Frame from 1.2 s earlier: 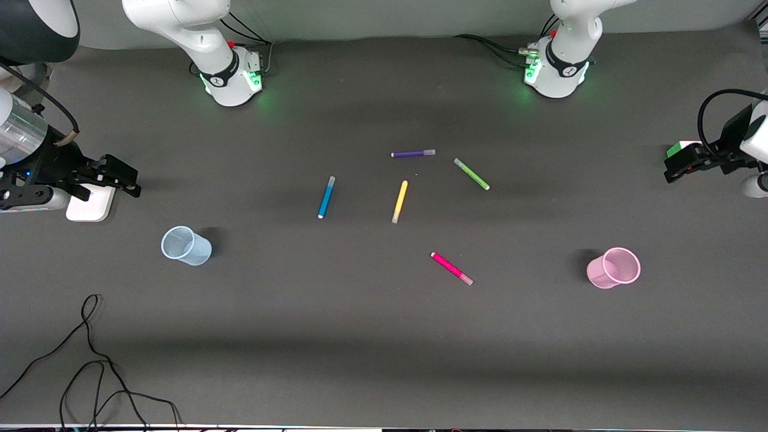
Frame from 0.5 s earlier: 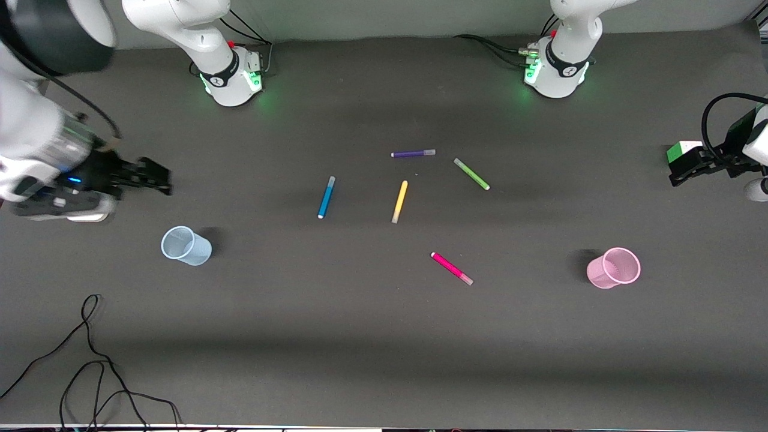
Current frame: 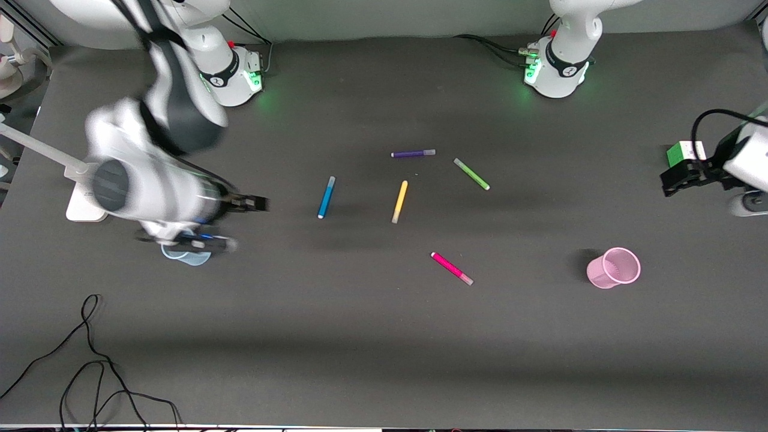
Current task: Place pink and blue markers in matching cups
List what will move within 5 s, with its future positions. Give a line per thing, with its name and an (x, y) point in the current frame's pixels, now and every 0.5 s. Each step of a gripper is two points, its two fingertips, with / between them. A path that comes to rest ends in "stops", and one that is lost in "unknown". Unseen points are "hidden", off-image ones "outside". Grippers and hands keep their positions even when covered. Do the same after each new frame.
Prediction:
blue marker: (326, 197) (326, 197) (326, 197) (306, 203) (250, 220) (194, 238) (173, 244) (167, 247) (167, 248) (173, 246) (176, 248)
pink marker: (451, 268) (451, 268) (451, 268) (451, 268) (451, 269) (450, 270) (496, 264) (561, 255) (602, 245) (612, 240) (611, 248)
robot's left gripper: (667, 192)/(721, 186) (641, 195)/(694, 192) (529, 220)/(569, 210) (471, 262)/(498, 242) (439, 275)/(459, 253) (438, 270)/(445, 261) (453, 268)/(457, 264) (533, 251)/(537, 245) (603, 242)/(606, 236) stops
robot's right gripper: (229, 206)/(265, 206) (291, 211)/(321, 216) (306, 204)/(330, 211) (319, 208)/(324, 209) (307, 221)/(312, 223) (193, 249)/(200, 250) (140, 263)/(147, 264) (156, 260)/(163, 261) (157, 258)/(166, 259) (141, 255)/(176, 259) (146, 241)/(185, 245)

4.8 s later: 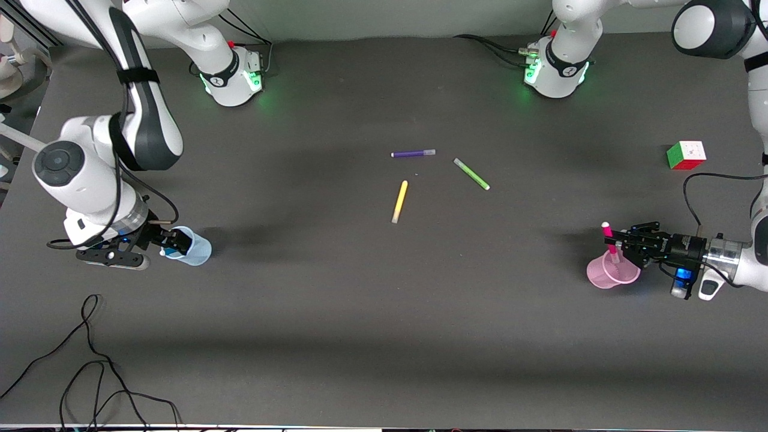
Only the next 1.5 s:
pink marker: (611, 241) (613, 260) stops
robot's left gripper: (606, 239)/(608, 234) (608, 249)/(614, 234) (614, 249)/(632, 228) (617, 226)/(649, 209)
robot's right gripper: (147, 248)/(184, 252) (145, 222)/(187, 224) (133, 213)/(178, 215) (108, 186)/(150, 189)

